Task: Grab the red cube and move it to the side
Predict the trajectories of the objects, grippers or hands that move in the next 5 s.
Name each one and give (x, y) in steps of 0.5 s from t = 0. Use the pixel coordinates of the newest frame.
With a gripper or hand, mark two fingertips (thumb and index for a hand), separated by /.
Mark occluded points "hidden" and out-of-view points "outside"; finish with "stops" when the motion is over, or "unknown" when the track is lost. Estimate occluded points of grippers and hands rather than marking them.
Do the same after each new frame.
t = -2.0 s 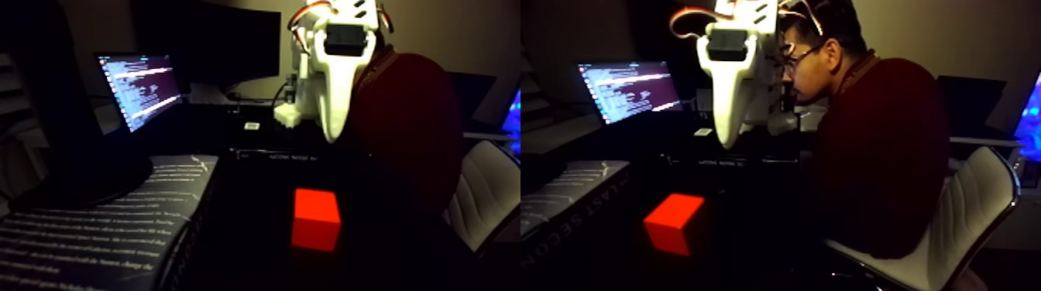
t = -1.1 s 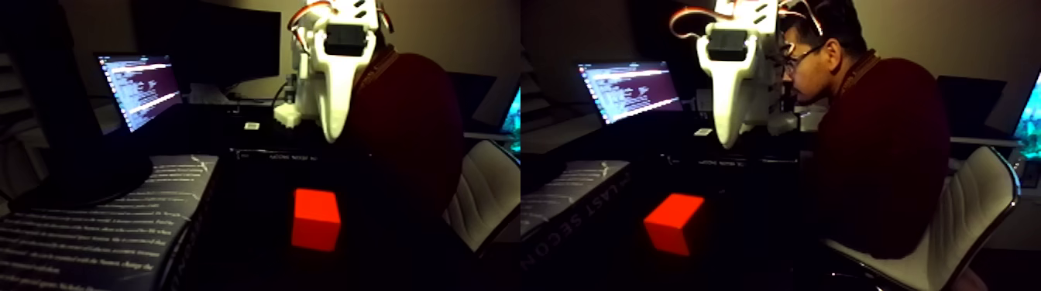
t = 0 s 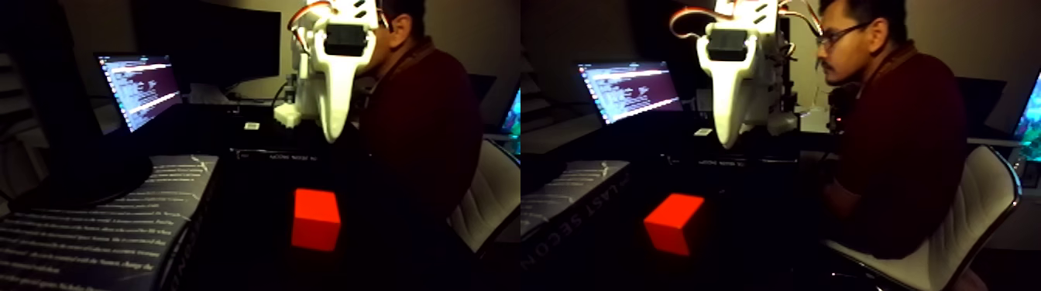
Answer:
white gripper: (329, 138)/(332, 141) (329, 138)/(332, 141) (329, 138)/(332, 141) (329, 138)/(332, 141) (329, 138)/(332, 141) (329, 140)/(332, 143) (322, 133)/(329, 133) (335, 72)/(345, 67) (332, 127)/(343, 127) (333, 166)/(345, 166) (314, 154)/(329, 156)
operator's hand: outside outside (356, 96)/(348, 99) (348, 109)/(340, 113) (346, 112)/(338, 115) (346, 112)/(338, 115) (348, 99)/(340, 101) (345, 83)/(337, 85) (346, 78)/(338, 81) stops

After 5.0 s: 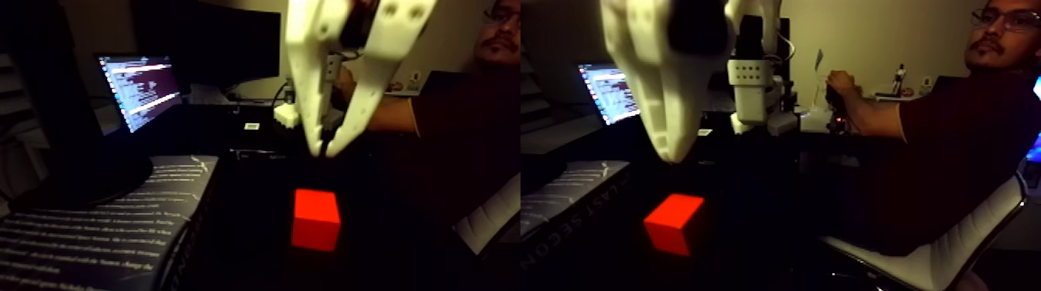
white gripper: (314, 154)/(329, 156) (306, 163)/(353, 173) (298, 171)/(377, 190) (290, 180)/(384, 205) (281, 191)/(379, 218) (273, 202)/(374, 231) (273, 202)/(369, 230) (273, 203)/(364, 229) (283, 203)/(332, 213) stops

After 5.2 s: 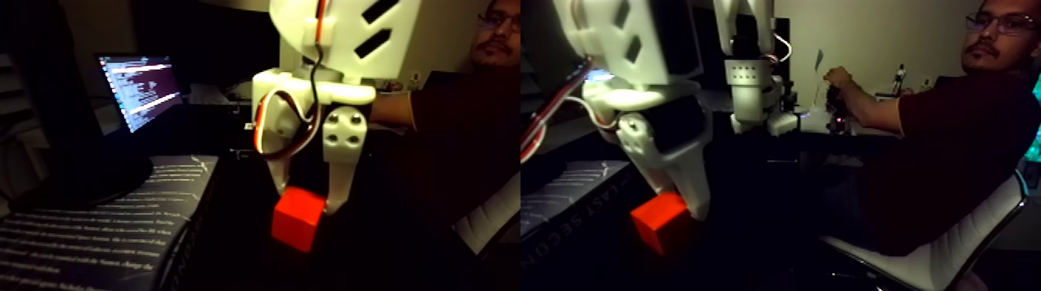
red cube: (298, 219) (296, 221) (294, 223) (274, 197) (203, 151) (183, 161) (163, 171) (143, 180) (141, 184) stops
white gripper: (283, 203)/(332, 213) (283, 205)/(331, 215) (283, 206)/(330, 218) (265, 179)/(313, 194) (210, 133)/(254, 156) (193, 144)/(230, 165) (176, 155)/(207, 173) (159, 166)/(184, 182) (157, 171)/(180, 189) (155, 176)/(176, 195) (153, 177)/(172, 196)

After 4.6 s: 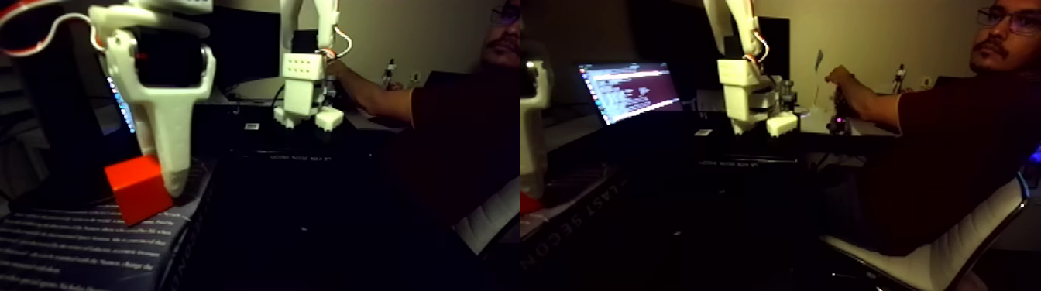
white gripper: (154, 177)/(176, 197) (153, 177)/(172, 195) (157, 177)/(181, 199) (162, 176)/(193, 203) (164, 176)/(198, 205) (150, 160)/(184, 187) (166, 132)/(210, 153) (218, 112)/(264, 123) (290, 122)/(298, 126) (318, 121)/(326, 124) (346, 120)/(353, 122)
operator's hand: (332, 65)/(324, 70) (332, 65)/(324, 70) (332, 65)/(324, 70) (332, 65)/(324, 70) (332, 65)/(324, 70) (331, 65)/(323, 69) (333, 68)/(325, 71) (338, 73)/(330, 76) (342, 81)/(334, 84) (345, 95)/(337, 98) (348, 109)/(340, 112)

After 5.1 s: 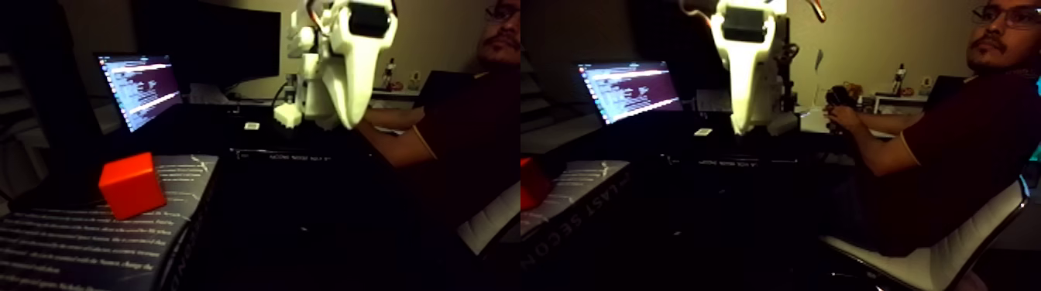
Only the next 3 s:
operator's hand: (348, 109)/(340, 112) (346, 112)/(338, 115) (346, 112)/(338, 115) (346, 112)/(338, 115) (370, 87)/(370, 79) outside outside

